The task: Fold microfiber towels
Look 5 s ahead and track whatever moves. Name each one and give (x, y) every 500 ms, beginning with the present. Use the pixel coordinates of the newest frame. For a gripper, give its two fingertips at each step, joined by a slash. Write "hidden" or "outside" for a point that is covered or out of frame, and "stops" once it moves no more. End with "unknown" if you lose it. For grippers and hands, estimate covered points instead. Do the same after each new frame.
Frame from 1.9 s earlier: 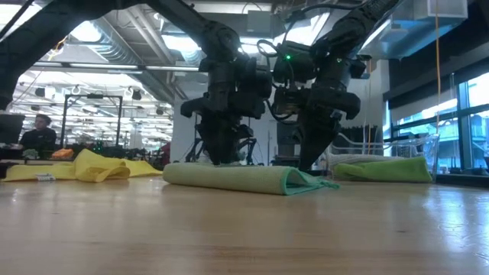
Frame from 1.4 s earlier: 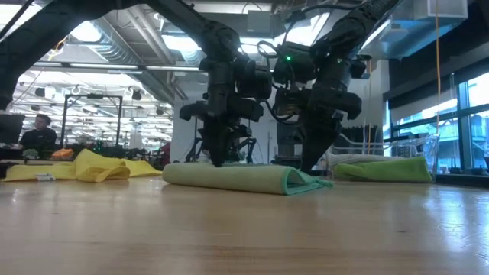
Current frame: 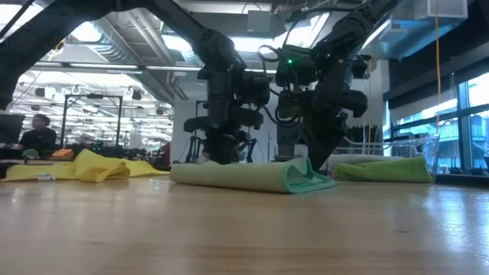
light green microfiber towel: (252, 177) (254, 177) (257, 177) (264, 178) (264, 178) (264, 178) (264, 178) (264, 178) (265, 178) stops
robot's left gripper: (222, 175)/(222, 175) (227, 180)/(227, 180) (231, 180)/(231, 180) (239, 179)/(239, 179) (238, 178)/(238, 178) (238, 178)/(238, 178) (240, 178)/(240, 178) stops
robot's right gripper: (313, 172)/(312, 172) (312, 166)/(311, 167) (313, 150)/(311, 162) (287, 150)/(291, 162) (322, 161)/(330, 178) (321, 162)/(330, 177) (313, 159)/(322, 176) (318, 163)/(327, 179) (304, 159)/(313, 177) (301, 158)/(310, 175) (301, 163)/(301, 164)

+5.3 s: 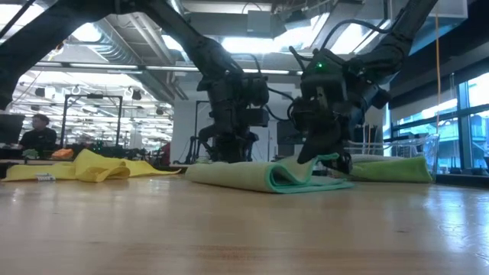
light green microfiber towel: (268, 176) (282, 173) (297, 170) (313, 167) (332, 160) (348, 154) (362, 158) (368, 166) (370, 172) (372, 179) (372, 179)
robot's left gripper: (242, 177)/(242, 177) (245, 162)/(245, 162) (262, 150)/(262, 150) (280, 142)/(280, 142) (298, 130)/(298, 130) (319, 112)/(319, 112) (321, 124)/(321, 124) (324, 135)/(324, 135) (314, 138)/(314, 140) (298, 139)/(297, 137) (296, 144)/(294, 133)
robot's right gripper: (301, 163)/(301, 163) (300, 142)/(300, 143) (330, 147)/(330, 147) (353, 156)/(353, 156) (363, 117)/(363, 118) (401, 130)/(401, 130) (416, 136)/(416, 136) (421, 138)/(421, 138) (429, 156)/(432, 155) (420, 155)/(427, 152) (378, 137)/(385, 135)

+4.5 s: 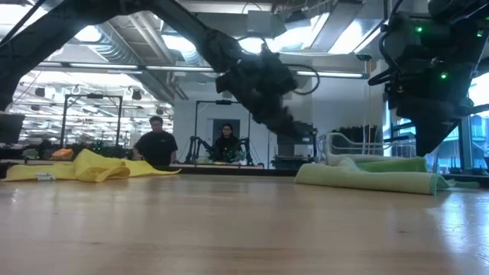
light green microfiber towel: (372, 179) (372, 179) (372, 179) (372, 179) (372, 179) (372, 179) (369, 179) (353, 176) (348, 177) stops
robot's left gripper: (298, 139)/(297, 137) (296, 144)/(294, 133) (308, 153)/(314, 144) (310, 175)/(319, 170) (311, 166)/(319, 160) (313, 175)/(321, 170) (310, 176)/(313, 173) (298, 169)/(298, 169) (290, 177)/(290, 177) (284, 179)/(284, 179) (285, 179)/(286, 179)
robot's right gripper: (420, 155)/(427, 152) (378, 137)/(385, 135) (365, 106)/(373, 103) (364, 88)/(371, 86) (366, 90)/(371, 88) (367, 91)/(372, 89) (373, 100)/(378, 97) (390, 137)/(396, 135) (371, 134)/(376, 131) (340, 140)/(335, 133) (351, 196)/(348, 177)

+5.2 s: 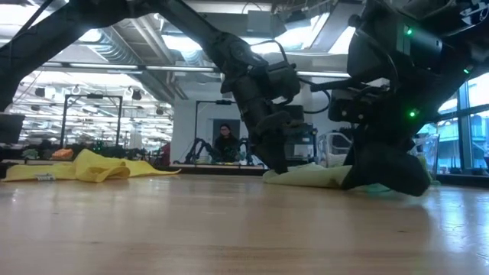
light green microfiber towel: (345, 177) (350, 174) (353, 145) (356, 115) (360, 95) (365, 112) (370, 128) (374, 140) (376, 145) (374, 151) (374, 152)
robot's left gripper: (284, 180)/(285, 179) (278, 162)/(278, 161) (249, 95)/(249, 94) (239, 81)/(238, 79) (230, 110)/(229, 108) stops
robot's right gripper: (350, 194)/(348, 178) (358, 185)/(358, 184) (352, 95)/(352, 94) (364, 54)/(364, 54) (351, 64)/(351, 63) (361, 98)/(361, 97) (379, 122)/(379, 122) (367, 126)/(369, 126) (373, 130)/(377, 128) (357, 116)/(364, 113) (360, 152)/(366, 149)

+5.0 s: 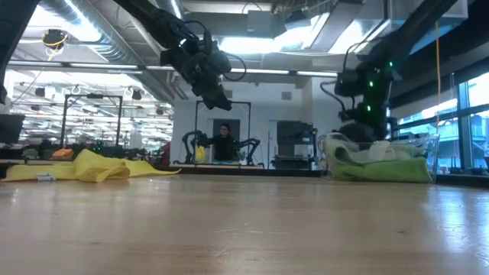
yellow microfiber towel: (90, 169) (90, 169) (90, 169) (90, 169) (90, 169) (90, 169) (90, 169) (90, 169) (94, 169) (103, 171) (105, 171)
robot's left gripper: (230, 109)/(229, 107) (230, 109)/(229, 107) (230, 109)/(229, 107) (233, 108)/(232, 105) (230, 112)/(229, 110) (201, 116)/(201, 115) (158, 128)/(159, 127) (137, 138)/(139, 138) (136, 183)/(137, 184) (218, 152)/(219, 151) (169, 116)/(170, 116)
robot's right gripper: (361, 155)/(367, 153) (349, 151)/(354, 149) (338, 135)/(344, 134) (351, 158)/(356, 156) (331, 125)/(336, 125) (276, 88)/(277, 92) (275, 92)/(269, 96) (272, 108)/(266, 111) (272, 108)/(265, 110) (271, 107)/(265, 110) (277, 109)/(269, 113)

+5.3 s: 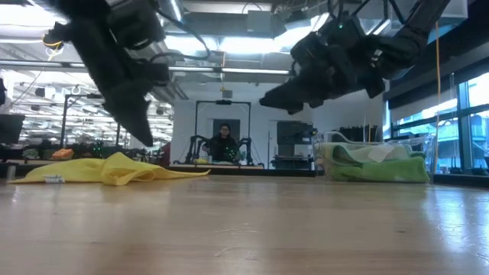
yellow microfiber towel: (105, 171) (110, 171) (136, 172) (157, 173) (158, 174) (160, 174) (161, 174) (163, 174) (156, 175) (156, 170) (145, 173)
robot's left gripper: (150, 146)/(151, 146) (178, 177)/(179, 177) (231, 168)/(232, 168) (141, 126)/(140, 125) (89, 157)/(70, 154) (75, 185)/(50, 185) (96, 174)/(77, 174) (94, 196)/(77, 198) (75, 199)/(74, 199) (66, 148)/(65, 148) (62, 139)/(62, 139)
robot's right gripper: (268, 97)/(261, 102) (255, 102)/(251, 105) (256, 101)/(250, 104) (254, 113)/(246, 106) (237, 104)/(234, 95) (241, 116)/(238, 108) (243, 120)/(240, 113) (244, 122)/(240, 114) (244, 124)/(241, 117) (250, 120)/(242, 115) (298, 163)/(279, 151)

